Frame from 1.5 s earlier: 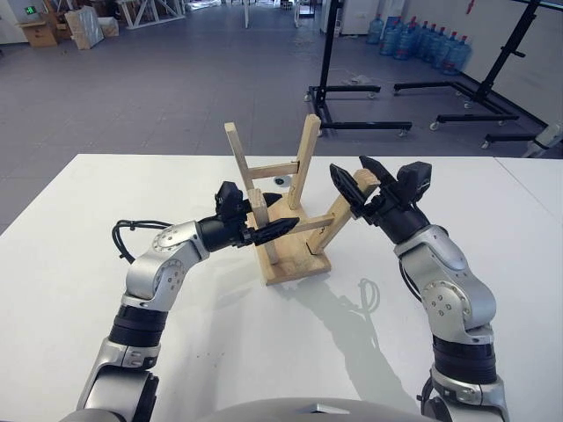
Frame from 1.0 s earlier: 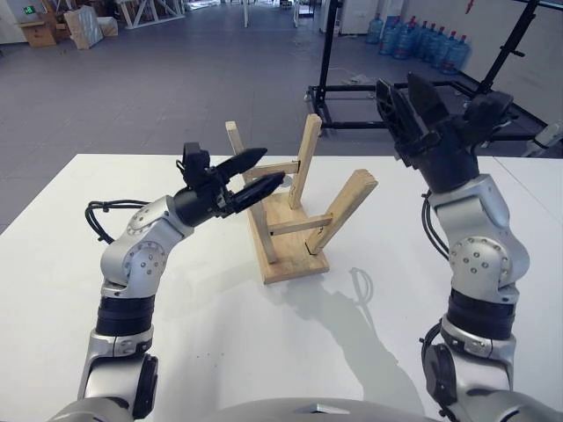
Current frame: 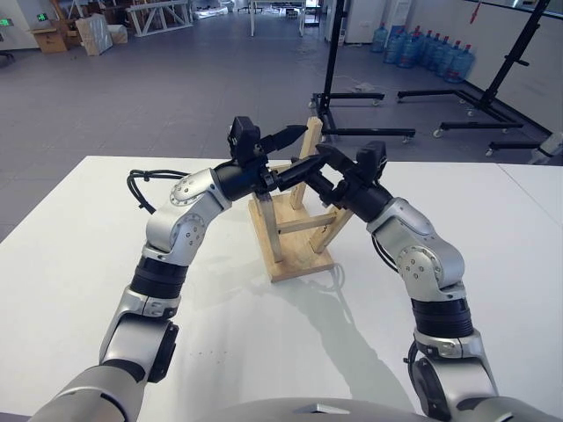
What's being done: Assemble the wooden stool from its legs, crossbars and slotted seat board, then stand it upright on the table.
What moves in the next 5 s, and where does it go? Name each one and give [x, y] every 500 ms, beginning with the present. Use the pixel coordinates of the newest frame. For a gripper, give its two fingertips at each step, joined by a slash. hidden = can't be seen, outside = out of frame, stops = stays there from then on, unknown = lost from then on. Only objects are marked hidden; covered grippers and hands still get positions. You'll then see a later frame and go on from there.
wooden stool: [296, 212] [295, 212] [294, 211] [287, 215] [277, 231] [276, 234] [273, 237] [268, 240] [264, 244] [265, 244] [270, 243]
left gripper: [307, 127]/[326, 157] [280, 113]/[303, 139] [254, 98]/[280, 120] [221, 96]/[251, 115] [212, 117]/[238, 145] [229, 151]/[250, 179] [212, 178]/[228, 208] [185, 201]/[197, 236] [158, 224]/[166, 263] [202, 258]/[211, 289] [225, 274]/[233, 293]
right gripper: [316, 146]/[291, 159] [333, 142]/[307, 157] [350, 139]/[322, 154] [345, 152]/[318, 171] [338, 157]/[316, 193] [360, 207]/[347, 233] [350, 236]/[338, 262] [332, 255]/[319, 286] [314, 273]/[299, 310] [301, 268]/[296, 298] [297, 269]/[296, 286]

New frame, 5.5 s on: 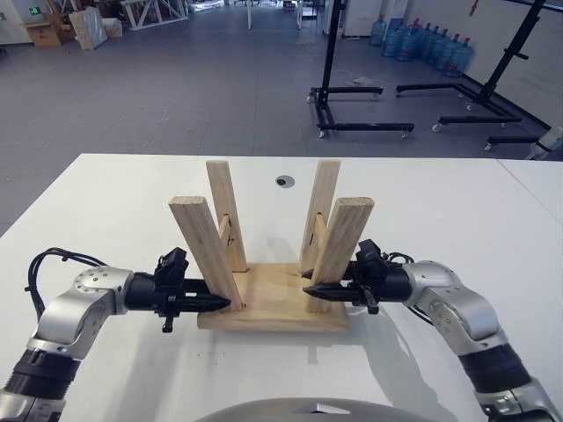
wooden stool: [273, 258] [274, 273] [275, 282] [279, 276] [281, 277] [284, 270] [288, 258] [287, 231] [286, 204] [283, 181] [273, 176]
left gripper: [226, 285]/[230, 302] [224, 277]/[229, 291] [218, 263]/[225, 275] [185, 255]/[197, 284] [190, 285]/[197, 336] [213, 295]/[216, 338] [227, 281]/[234, 302] [217, 244]/[224, 254] [207, 206]/[214, 207] [196, 172]/[205, 166] [179, 154]/[203, 151]
right gripper: [302, 274]/[303, 289] [308, 268]/[305, 273] [318, 257]/[312, 251] [353, 245]/[349, 245] [362, 290]/[362, 316] [350, 310]/[350, 342] [339, 294]/[334, 314] [347, 244]/[343, 253] [356, 194]/[351, 193] [365, 152]/[360, 142] [376, 140]/[371, 133]

